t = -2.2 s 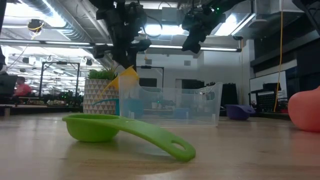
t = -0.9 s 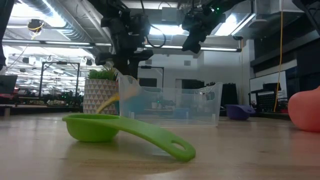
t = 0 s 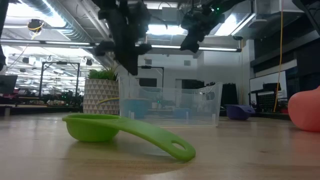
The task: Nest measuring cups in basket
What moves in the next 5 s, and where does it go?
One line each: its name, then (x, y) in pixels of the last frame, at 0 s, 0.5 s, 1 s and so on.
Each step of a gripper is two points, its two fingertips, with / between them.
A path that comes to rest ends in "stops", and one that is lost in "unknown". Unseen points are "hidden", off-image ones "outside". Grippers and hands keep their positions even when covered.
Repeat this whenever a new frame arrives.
purple measuring cup: (239, 112) (239, 112) (239, 112) (239, 112) (239, 112) (239, 112) (240, 112) (240, 112) (240, 112) (238, 112) (229, 112)
robot's left gripper: (136, 73)/(135, 73) (115, 44)/(114, 43) (108, 50)/(108, 50) (108, 60)/(108, 60) stops
robot's right gripper: (181, 46)/(180, 49) (185, 56)/(185, 58) (213, 64)/(211, 65) (226, 84)/(224, 86) (227, 98)/(225, 99) (226, 102)/(223, 102) (226, 102)/(223, 102) (227, 102)/(224, 102) (231, 109)/(228, 110) (229, 110)/(226, 110) (222, 110)/(222, 110)

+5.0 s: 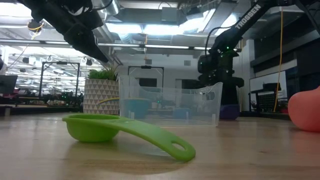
purple measuring cup: (229, 112) (208, 94) (188, 76) (168, 59) (151, 46) (140, 54) (136, 74) (134, 85) (135, 91) (135, 94) (135, 94)
robot's right gripper: (222, 110)/(222, 110) (210, 97)/(210, 97) (192, 71)/(192, 71) (172, 58)/(172, 58) (155, 45)/(155, 45) (145, 58)/(145, 58) (142, 78)/(142, 79) (142, 88)/(143, 88) (143, 94)/(144, 94) stops

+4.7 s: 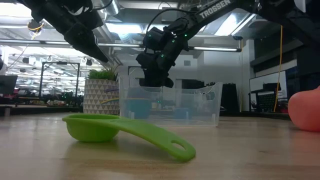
purple measuring cup: (135, 94) (135, 94) (135, 94) (134, 95) (134, 100) (134, 103) stops
robot's right gripper: (143, 94)/(144, 95) (143, 94)/(144, 94) (143, 93)/(144, 94) (141, 92)/(143, 94) (142, 92)/(143, 94) (141, 92)/(148, 97) (156, 85)/(163, 90) (190, 68)/(189, 72) (192, 66)/(190, 72) (206, 60)/(203, 69) (222, 13)/(215, 31)

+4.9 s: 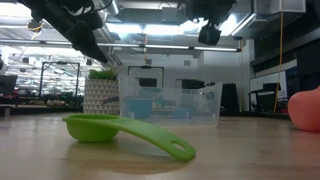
coral orange measuring cup: (310, 109) (310, 109) (310, 109) (310, 109) (310, 109) (310, 109) (310, 109) (310, 109) (299, 113) (285, 118) (284, 118)
robot's right gripper: (218, 20)/(211, 38) (264, 11)/(252, 32) outside outside/(308, 91) outside/(306, 99) outside/(300, 103) outside/(296, 102) outside/(299, 111) (308, 111)/(283, 107) (279, 109)/(258, 104) (264, 86)/(240, 81)

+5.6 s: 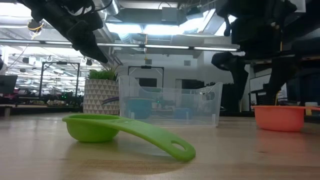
coral orange measuring cup: (283, 118) (284, 118) (284, 109) (267, 78) (225, 53) (183, 58) (148, 66) (143, 78) (140, 88) (138, 97) (136, 102)
robot's right gripper: (266, 103)/(240, 101) (269, 122)/(243, 119) (258, 119)/(255, 119) (259, 89)/(258, 89) (198, 52)/(197, 52) (160, 41)/(160, 42) (152, 75)/(152, 75) (147, 84)/(148, 84) (146, 94)/(147, 94) stops

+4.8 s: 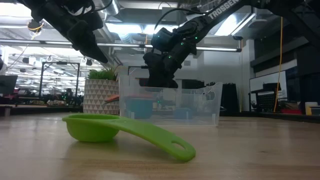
robot's right gripper: (146, 93)/(148, 95) (148, 86)/(151, 89) (161, 71)/(163, 73) (162, 69)/(164, 72) (163, 72)/(165, 74) (164, 73)/(166, 75) (166, 73)/(169, 77) (181, 82)/(181, 86) (185, 98)/(185, 98) (183, 99)/(182, 99) (180, 104)/(179, 104)

